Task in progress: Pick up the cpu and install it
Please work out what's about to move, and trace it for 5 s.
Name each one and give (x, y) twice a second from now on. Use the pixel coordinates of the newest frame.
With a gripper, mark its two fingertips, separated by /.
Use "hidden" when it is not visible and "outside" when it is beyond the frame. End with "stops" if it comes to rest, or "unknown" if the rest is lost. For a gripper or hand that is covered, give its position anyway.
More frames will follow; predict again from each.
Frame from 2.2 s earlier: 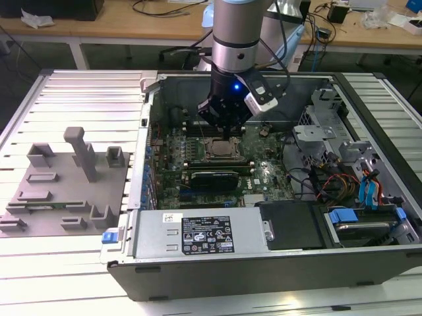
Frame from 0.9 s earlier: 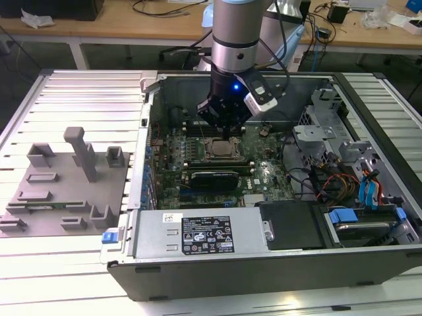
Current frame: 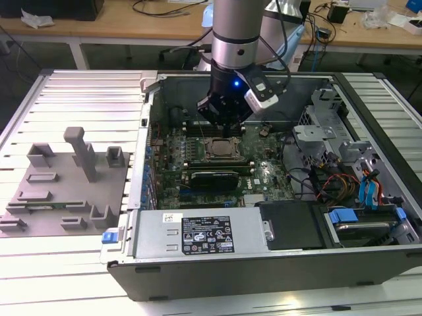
gripper: (225, 137)/(225, 137) (224, 137)/(223, 137) (217, 137)/(217, 137) (209, 137)/(209, 137) (202, 137)/(202, 137) (197, 137)/(197, 137) (197, 135)/(197, 135) (195, 131)/(195, 131) (194, 130)/(193, 130) (192, 128)/(192, 128) (192, 125)/(192, 125)

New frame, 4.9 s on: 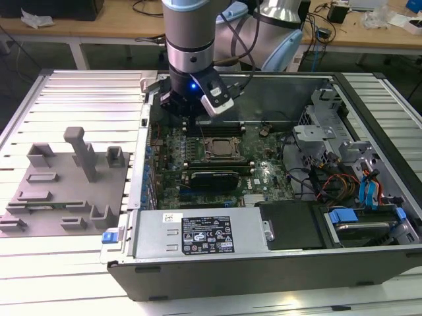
thin metal CPU socket lever: (200, 128) (200, 128) (200, 128) (205, 129) (209, 130) (213, 131) (218, 132) stops
gripper: (192, 126)/(192, 126) (192, 123)/(192, 123) (192, 121)/(192, 121) (196, 122)/(196, 122) (205, 122)/(205, 122) (211, 122)/(210, 122) (212, 123)/(211, 123) (213, 125)/(213, 125) (215, 128)/(215, 128) (217, 131)/(217, 131) (218, 132)/(218, 132)

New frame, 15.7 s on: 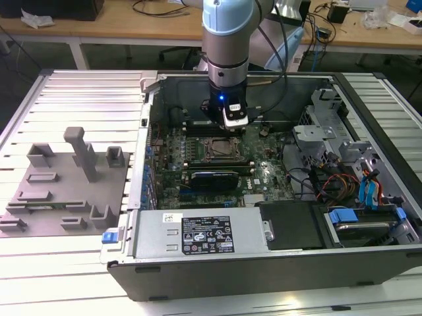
gripper: (228, 136)/(228, 136) (228, 136)/(228, 136) (228, 134)/(228, 134) (229, 132)/(229, 132) (230, 135)/(230, 135) (230, 139)/(230, 139) (230, 141)/(229, 141) (224, 142)/(224, 142) (225, 146)/(224, 146) stops

